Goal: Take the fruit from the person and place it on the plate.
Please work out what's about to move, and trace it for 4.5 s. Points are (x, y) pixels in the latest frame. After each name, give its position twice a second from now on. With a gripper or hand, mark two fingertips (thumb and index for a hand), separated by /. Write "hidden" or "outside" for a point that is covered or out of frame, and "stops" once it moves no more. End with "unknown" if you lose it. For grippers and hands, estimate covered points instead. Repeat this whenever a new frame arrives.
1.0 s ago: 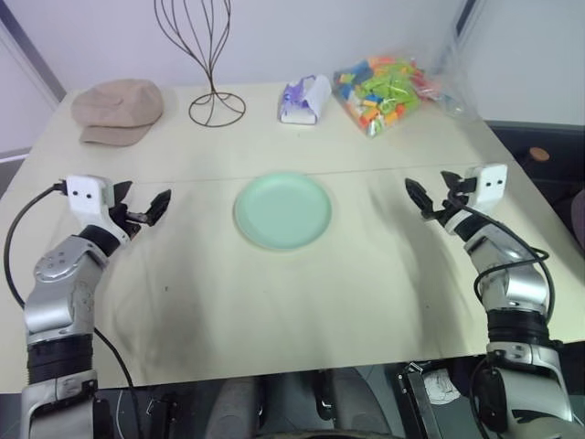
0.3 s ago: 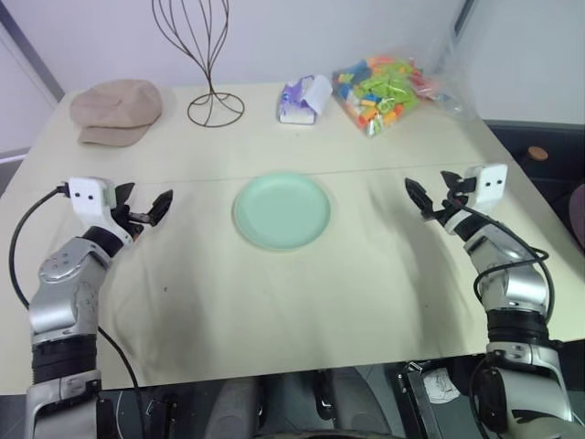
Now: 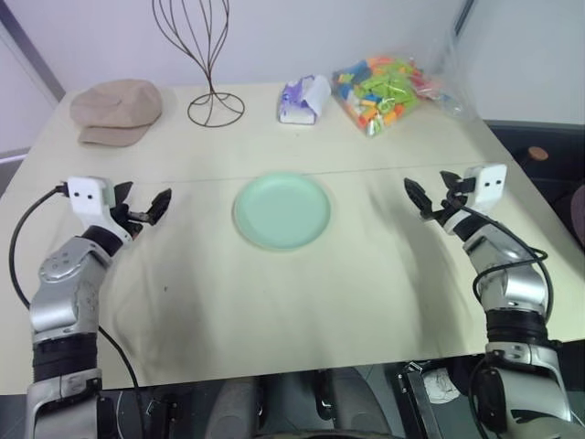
green and yellow mango: hidden hidden (405, 93) (381, 112) (381, 112) (384, 112) (386, 107) (353, 131) (308, 161) (290, 201)
left gripper: (133, 181)/(171, 188) (133, 179)/(171, 187) (133, 179)/(171, 187) (133, 179)/(171, 187) (200, 177)/(223, 197) (204, 157)/(227, 179) (208, 146)/(231, 171) (204, 161)/(228, 185) (200, 179)/(224, 204) (199, 185)/(224, 210)
right gripper: (404, 177)/(440, 171) (402, 178)/(437, 172) (402, 178)/(437, 172) (402, 178)/(437, 172) (406, 181)/(440, 174) (382, 165)/(412, 148) (368, 134)/(400, 118) (336, 160)/(363, 141) (298, 190)/(319, 167) (280, 207)/(299, 177)
human hand: outside outside (426, 81)/(386, 85) (394, 107)/(365, 98) (395, 107)/(366, 99) (395, 107)/(367, 98) (390, 100)/(367, 91) outside outside outside

